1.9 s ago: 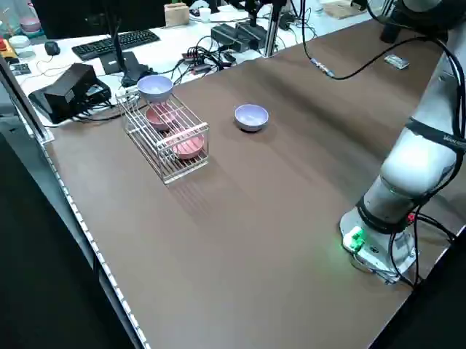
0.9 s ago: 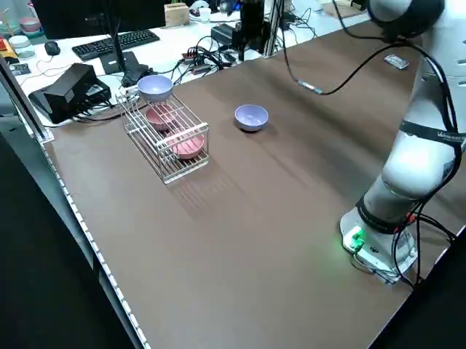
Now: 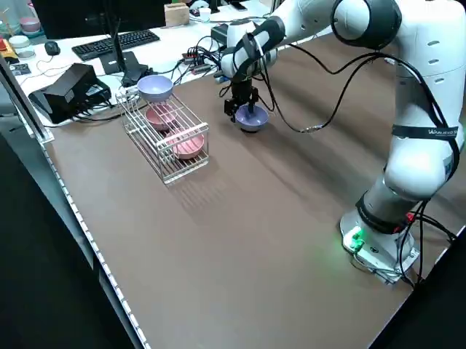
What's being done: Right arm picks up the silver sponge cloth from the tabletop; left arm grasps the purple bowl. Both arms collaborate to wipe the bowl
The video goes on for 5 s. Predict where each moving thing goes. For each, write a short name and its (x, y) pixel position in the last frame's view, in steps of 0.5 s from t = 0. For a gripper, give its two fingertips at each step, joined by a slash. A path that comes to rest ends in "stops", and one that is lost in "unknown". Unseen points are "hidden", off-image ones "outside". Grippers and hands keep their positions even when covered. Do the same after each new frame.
purple bowl: (251, 118) (252, 118) (259, 111) (278, 93) (302, 78) (338, 72) (349, 73) (347, 78) (346, 81) (346, 83) (346, 85)
left gripper: (233, 121)/(252, 113) (236, 122)/(246, 118) (246, 116)/(250, 113) (265, 98)/(269, 96) (290, 84)/(293, 82) (327, 80)/(330, 78) (339, 82)/(342, 80) (338, 87)/(341, 85) (338, 89)/(341, 87) stops
right gripper: outside outside outside outside outside (390, 57)/(401, 64) (391, 58)/(400, 63) (393, 59)/(397, 61) (388, 59)/(392, 61) (382, 58)/(386, 60) (377, 58)/(380, 60)

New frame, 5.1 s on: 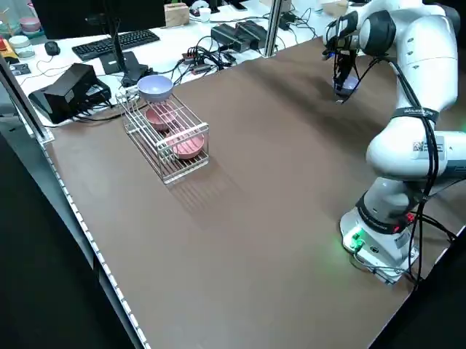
silver sponge cloth: hidden (357, 65) (356, 70) (355, 77) (354, 82) (351, 81) (347, 80) stops
right gripper: (376, 58)/(379, 60) (358, 62)/(361, 63) (353, 68)/(356, 69) (352, 74)/(355, 75) (350, 79)/(354, 81) (347, 78)/(351, 80) stops

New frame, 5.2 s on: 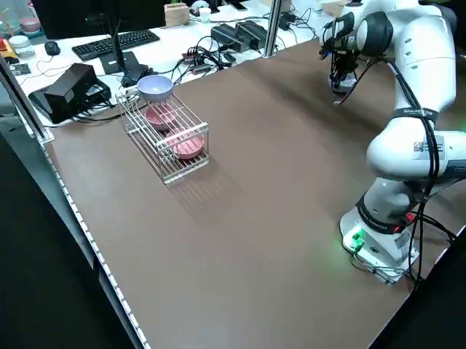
purple bowl: (341, 83) (341, 83) (341, 83) (343, 77) (318, 66) (288, 65) (260, 78) (233, 90) (233, 94) (234, 98) (234, 100)
silver sponge cloth: (347, 82) (346, 81) (346, 81) (355, 61) hidden hidden hidden hidden hidden hidden hidden
left gripper: (334, 89)/(337, 87) (334, 89)/(337, 87) (334, 89)/(337, 87) (335, 84)/(338, 82) (315, 72)/(317, 70) (290, 71)/(290, 68) (264, 83)/(264, 80) (240, 96)/(239, 92) (241, 100)/(237, 95) (242, 105)/(235, 99) (239, 89)/(234, 82)
right gripper: (344, 79)/(347, 80) (343, 77)/(347, 79) (343, 76)/(347, 78) (353, 57)/(356, 58) (376, 52)/(380, 53) (390, 52)/(395, 54) (389, 55)/(396, 58) (387, 57)/(396, 62) outside outside outside

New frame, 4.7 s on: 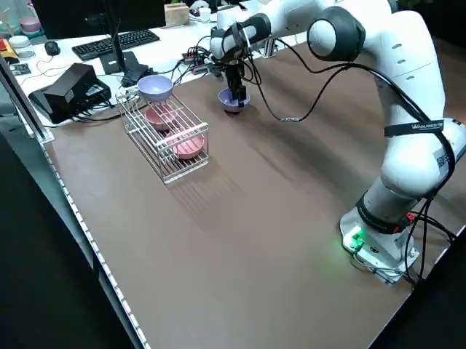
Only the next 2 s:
left gripper: (242, 107)/(234, 100) (238, 80)/(233, 73) (234, 53)/(232, 45) (235, 42)/(247, 30) (236, 36)/(261, 20)

